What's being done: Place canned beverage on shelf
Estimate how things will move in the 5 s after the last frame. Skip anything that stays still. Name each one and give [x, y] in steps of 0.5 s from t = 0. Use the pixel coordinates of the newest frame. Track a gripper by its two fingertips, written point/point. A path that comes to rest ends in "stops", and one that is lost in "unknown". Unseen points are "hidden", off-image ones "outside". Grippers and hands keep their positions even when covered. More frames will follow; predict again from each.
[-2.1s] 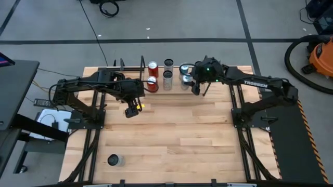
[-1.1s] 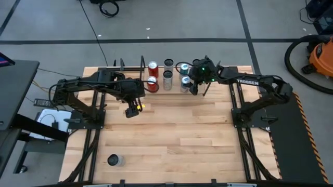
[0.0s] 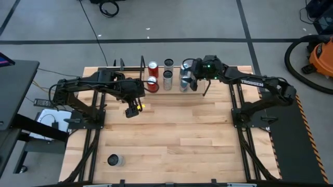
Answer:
robot's right gripper: [181, 79]/[184, 70] [192, 65]/[196, 56] [193, 62]/[202, 52] [191, 65]/[200, 58] [193, 67]/[201, 61] [195, 68]/[200, 62] [197, 72]/[199, 66] [199, 71]/[201, 64] [199, 70]/[202, 62] stops

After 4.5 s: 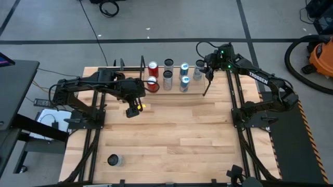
robot's left gripper: [138, 95]/[141, 108] [138, 95]/[140, 109] [135, 97]/[138, 110] [131, 109]/[135, 123] [132, 126]/[136, 140] [133, 142]/[138, 156] [123, 155]/[132, 166] [111, 160]/[122, 169] [108, 157]/[120, 165] [108, 158]/[119, 166] [110, 157]/[119, 164]
robot's right gripper: [199, 70]/[202, 62] [199, 69]/[203, 60] [201, 75]/[202, 67] [202, 97]/[197, 87] [201, 109]/[195, 99] [200, 117]/[194, 107] [202, 125]/[194, 115] [201, 129]/[193, 119] [195, 133]/[187, 122] stops

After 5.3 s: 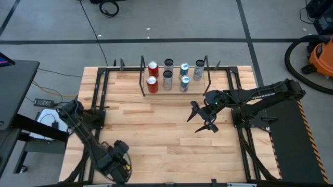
robot's left gripper: [115, 154]/[122, 161] [136, 132]/[140, 141] [150, 112]/[152, 122] [157, 108]/[157, 117] [159, 109]/[159, 118] [158, 107]/[158, 118] [161, 103]/[162, 115] [150, 104]/[152, 115] [144, 99]/[146, 111] [139, 96]/[140, 108] [139, 97]/[140, 109]
robot's right gripper: [195, 133]/[187, 122] [196, 133]/[188, 123] [195, 132]/[188, 122] [192, 132]/[186, 122] [192, 133]/[186, 123] [192, 133]/[186, 123] [190, 132]/[184, 122] [193, 138]/[183, 128] [182, 128]/[174, 116] [161, 119]/[157, 108] [156, 118]/[153, 107]

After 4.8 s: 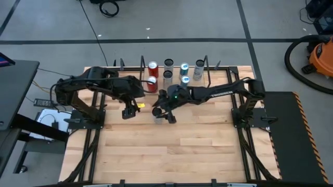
silver can with black top: [157, 115] [157, 115] [157, 115] [158, 116] [158, 115] [174, 102] [193, 86] [200, 81] stops
robot's right gripper: [156, 118]/[153, 107] [157, 118]/[154, 107] [158, 118]/[155, 107] [157, 119]/[155, 108] [157, 119]/[155, 110] [168, 109]/[165, 99] [195, 80]/[196, 70] [197, 82]/[199, 73] stops

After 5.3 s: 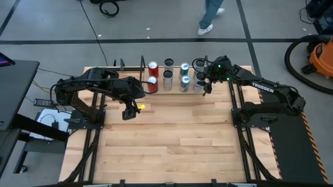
robot's left gripper: [140, 96]/[141, 109] [138, 95]/[140, 108] [130, 96]/[131, 110] [126, 103]/[128, 118] [122, 112]/[125, 127] [127, 124]/[127, 137] [131, 129]/[127, 141] [133, 131]/[128, 142] [132, 134]/[126, 144] [130, 137]/[124, 147] [131, 134]/[125, 145]
robot's right gripper: [197, 83]/[200, 74] [196, 79]/[199, 69] [211, 84]/[212, 73] [229, 93]/[228, 80] [238, 97]/[238, 84] [230, 99]/[230, 87] [219, 102]/[217, 90] [216, 103]/[212, 92] [213, 105]/[210, 93] [209, 103]/[208, 92] [206, 100]/[208, 89]

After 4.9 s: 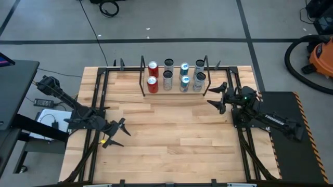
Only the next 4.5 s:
robot's left gripper: [131, 136]/[124, 146] [131, 134]/[126, 144] [130, 134]/[125, 143] [133, 120]/[129, 130] [130, 110]/[126, 119] [129, 109]/[125, 118] [129, 109]/[125, 118] [128, 112]/[123, 121] stops
robot's right gripper: [207, 100]/[208, 90] [206, 100]/[208, 89] [206, 100]/[208, 89] [208, 116]/[205, 105] [212, 122]/[206, 110] stops

